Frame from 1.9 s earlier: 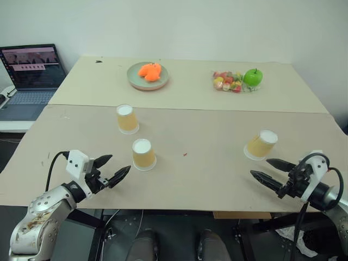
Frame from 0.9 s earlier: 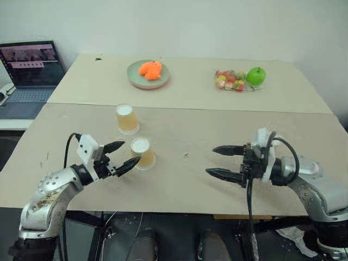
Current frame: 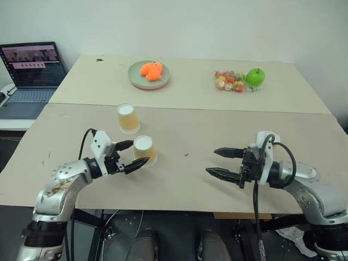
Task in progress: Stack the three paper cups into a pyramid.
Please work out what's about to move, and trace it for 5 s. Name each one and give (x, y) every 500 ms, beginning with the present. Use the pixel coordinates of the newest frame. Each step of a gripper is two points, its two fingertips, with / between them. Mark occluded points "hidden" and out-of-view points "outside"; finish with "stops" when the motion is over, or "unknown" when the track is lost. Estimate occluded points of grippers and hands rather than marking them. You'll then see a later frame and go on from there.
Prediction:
yellow paper cup: (145, 151) (145, 151) (153, 142) (177, 143) (195, 144) (196, 145) (196, 146) (198, 148) stops
left gripper: (135, 142)/(150, 158) (143, 133)/(157, 148) (152, 126)/(165, 140) (179, 127)/(189, 143) (199, 128)/(207, 145) (200, 128)/(208, 145) (201, 128)/(210, 145) (204, 127)/(213, 145) (179, 81)/(195, 98) (117, 91)/(139, 96) (120, 96)/(140, 100)
right gripper: (214, 151)/(206, 169) (213, 149)/(204, 166) (216, 147)/(207, 165) (239, 155)/(226, 171) (253, 160)/(239, 175) (249, 159)/(235, 174) (244, 158)/(231, 173) (242, 157)/(228, 172) (241, 156)/(228, 171) (237, 157)/(225, 172) (239, 150)/(226, 165)

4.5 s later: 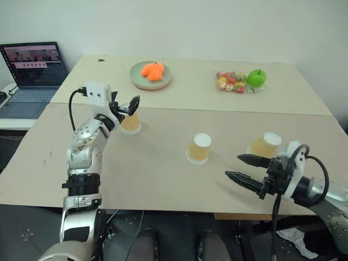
yellow paper cup: (128, 119) (129, 119) (130, 120) (138, 124) (157, 134) (168, 141) (173, 142) (175, 145) stops
left gripper: (117, 91)/(139, 96) (120, 96)/(140, 100) (123, 100)/(142, 105) (135, 107)/(151, 115) (159, 117)/(171, 130) (171, 125)/(182, 138) (176, 125)/(186, 139) (183, 129)/(193, 145) (175, 86)/(188, 102) (199, 118)/(201, 147) (209, 128)/(209, 159)
right gripper: (237, 157)/(225, 172) (239, 150)/(226, 165) (242, 143)/(228, 157) (242, 140)/(229, 154) (243, 139)/(230, 153) (244, 141)/(230, 155) (245, 142)/(231, 156) (245, 142)/(231, 156) (249, 142)/(235, 155) (289, 149)/(268, 157) (301, 146)/(277, 151)

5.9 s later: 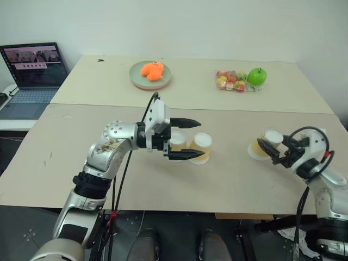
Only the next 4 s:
yellow paper cup: (265, 145) (263, 141) (235, 123) (198, 117) (192, 124) (187, 127) (188, 126) (190, 128) (190, 128)
left gripper: (201, 125)/(206, 153) (173, 121)/(182, 144) (158, 120)/(170, 141) (156, 125)/(169, 145) (155, 131)/(168, 152) (153, 134)/(167, 155) (152, 132)/(166, 153) (151, 130)/(165, 150) (145, 121)/(159, 140)
right gripper: (277, 134)/(257, 139) (273, 128)/(254, 132) (245, 106)/(227, 117) (203, 96)/(190, 115) (194, 104)/(183, 123) (187, 107)/(179, 127) (185, 107)/(180, 127) (191, 108)/(190, 127) (209, 101)/(211, 118)

